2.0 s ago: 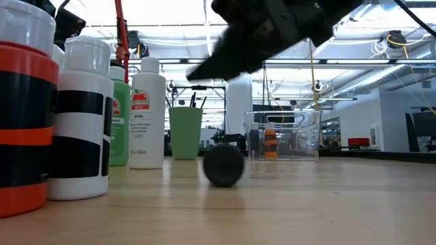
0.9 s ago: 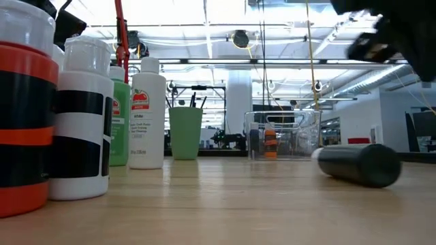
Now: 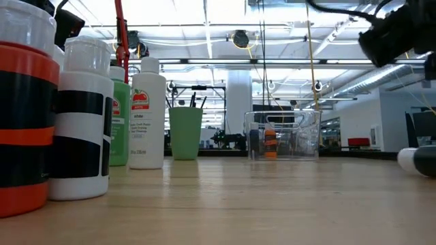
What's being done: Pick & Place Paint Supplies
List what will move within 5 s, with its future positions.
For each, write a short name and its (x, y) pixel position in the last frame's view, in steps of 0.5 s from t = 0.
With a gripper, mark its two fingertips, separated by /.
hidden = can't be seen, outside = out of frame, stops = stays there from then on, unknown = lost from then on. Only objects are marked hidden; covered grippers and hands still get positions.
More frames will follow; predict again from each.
black paint bottle with white cap: (424, 161) hidden hidden hidden hidden (275, 65) (268, 95) (263, 89) (265, 60) (267, 47) (268, 50)
robot's left gripper: (133, 77)/(133, 78) (133, 77)/(133, 77) (133, 79)/(133, 79) (133, 81)/(132, 82) (133, 81)/(132, 81) (133, 78)/(133, 78) (132, 84)/(132, 85) (134, 73)/(134, 73) (163, 37)/(163, 36) (239, 20)/(240, 19) (264, 24)/(262, 29)
robot's right gripper: outside outside outside (429, 164)/(434, 169) outside (268, 55)/(272, 56) (264, 91)/(267, 92) (259, 79)/(260, 81) (264, 38)/(260, 42) (264, 32)/(259, 36) (266, 41)/(259, 44)

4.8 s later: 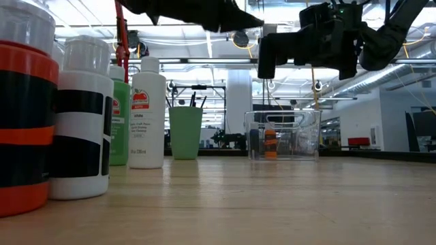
black paint bottle with white cap: (268, 52) (267, 48) (262, 52) (256, 58) (252, 64) (260, 77) (277, 92) (275, 107) (259, 124) (256, 138) (260, 145)
robot's left gripper: (260, 23)/(260, 26) (263, 27)/(260, 30) (262, 26)/(255, 30) (269, 39)/(263, 43) (263, 46)/(256, 47) (239, 41)/(230, 39) (176, 41)/(153, 34) (171, 31)/(151, 22) (171, 31)/(150, 23) (171, 30)/(150, 20) (172, 32)/(153, 20)
robot's right gripper: (265, 36)/(259, 40) (268, 32)/(260, 34) (260, 37)/(254, 38) (248, 46)/(244, 47) (246, 48)/(243, 49) (249, 59)/(247, 59) (276, 76)/(275, 77) (268, 99)/(267, 101) (257, 103)/(256, 106) (254, 104)/(253, 108) (277, 65)/(271, 70)

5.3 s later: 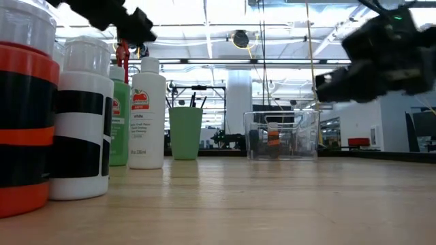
dark brown paint bottle with red logo: hidden hidden hidden hidden hidden hidden hidden hidden hidden (92, 11) (229, 43)
robot's left gripper: (160, 45)/(140, 34) (70, 59)/(40, 39) outside outside outside outside outside outside outside outside (249, 25)/(250, 22)
robot's right gripper: (313, 84)/(312, 84) (314, 98)/(313, 98) (315, 99)/(314, 99) (315, 99)/(314, 100) (315, 99)/(314, 99) (315, 99)/(314, 99) (315, 99)/(314, 99) (315, 99)/(314, 99) (315, 99)/(314, 99) (315, 99)/(314, 99) (318, 105)/(317, 105)

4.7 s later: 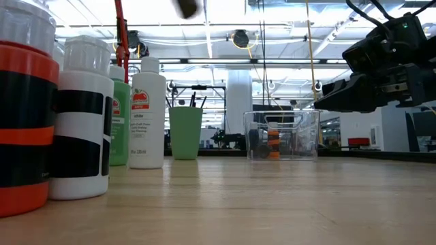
dark brown paint bottle with red logo: (185, 3) (258, 70) (257, 116) (261, 131) (262, 138) (267, 139) stops
robot's left gripper: outside (251, 60)/(252, 59) (253, 103)/(254, 103) (257, 113)/(256, 114) (257, 124)/(256, 125) (259, 122)/(259, 124) (240, 102)/(239, 104) outside outside outside (102, 52)/(102, 52)
robot's right gripper: (315, 99)/(314, 99) (321, 106)/(320, 106) (321, 105)/(320, 105) (321, 105)/(320, 106) (322, 106)/(320, 106) (322, 106)/(320, 107) (322, 107)/(321, 107) (321, 105)/(320, 106) (316, 90)/(315, 90) (312, 77)/(311, 78) (314, 78)/(313, 78)

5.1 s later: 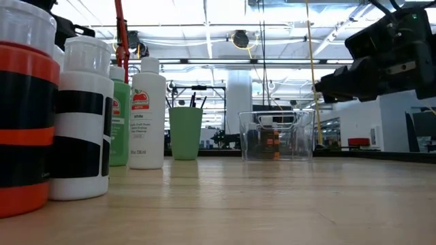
tall white paint bottle with apple logo: (147, 114) (147, 114) (147, 114) (147, 114) (147, 114) (147, 114) (147, 114) (147, 114) (144, 114) (156, 101) (239, 54)
robot's left gripper: (98, 55)/(98, 55) (130, 47)/(130, 47) (126, 72)/(126, 72) (127, 69)/(127, 69) (126, 73)/(126, 73) stops
robot's right gripper: (313, 78)/(312, 79) (239, 33)/(238, 34) (184, 18)/(186, 32) (161, 42)/(164, 56) (154, 42)/(158, 58) (151, 62)/(157, 73) (152, 53)/(153, 61) (153, 61)/(155, 69) (140, 66)/(143, 75) (142, 55)/(142, 61) (221, 5)/(221, 10)

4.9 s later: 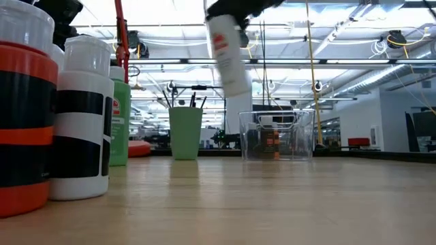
tall white paint bottle with apple logo: (228, 50) (283, 70) (290, 118) (284, 131) stops
robot's left gripper: (126, 73)/(125, 73) (126, 72)/(126, 73) (127, 71)/(126, 72) (126, 71)/(125, 71) (126, 71)/(125, 71) (125, 71)/(125, 72) (127, 69)/(126, 69) (122, 64)/(122, 64) (118, 59)/(118, 59) stops
robot's right gripper: (207, 11)/(207, 16) (268, 38)/(270, 40) (282, 87)/(285, 88) (277, 104)/(281, 104) (274, 89)/(284, 91) (259, 30)/(261, 39) (225, 28)/(226, 38) (155, 43)/(157, 47) (126, 44)/(132, 56) (117, 61)/(126, 72) (120, 72)/(127, 80)

